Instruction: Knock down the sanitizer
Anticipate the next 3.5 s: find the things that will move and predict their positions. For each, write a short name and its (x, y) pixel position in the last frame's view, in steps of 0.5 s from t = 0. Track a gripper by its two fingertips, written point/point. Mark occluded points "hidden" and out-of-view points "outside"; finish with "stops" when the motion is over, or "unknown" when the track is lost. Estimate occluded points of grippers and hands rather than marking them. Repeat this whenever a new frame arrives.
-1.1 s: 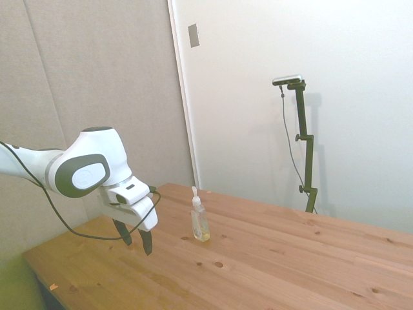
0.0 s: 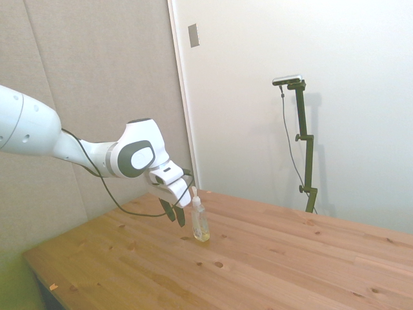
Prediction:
clear sanitizer pump bottle: (199, 219) (200, 219) (201, 218) (208, 219) (216, 219) (221, 220) stops
gripper: (182, 224)/(172, 218) (186, 223)/(181, 221) (193, 219)/(193, 219) (208, 212)/(208, 212) (221, 205)/(221, 205) (217, 206)/(217, 206) (202, 212)/(201, 212) (193, 220)/(187, 216)

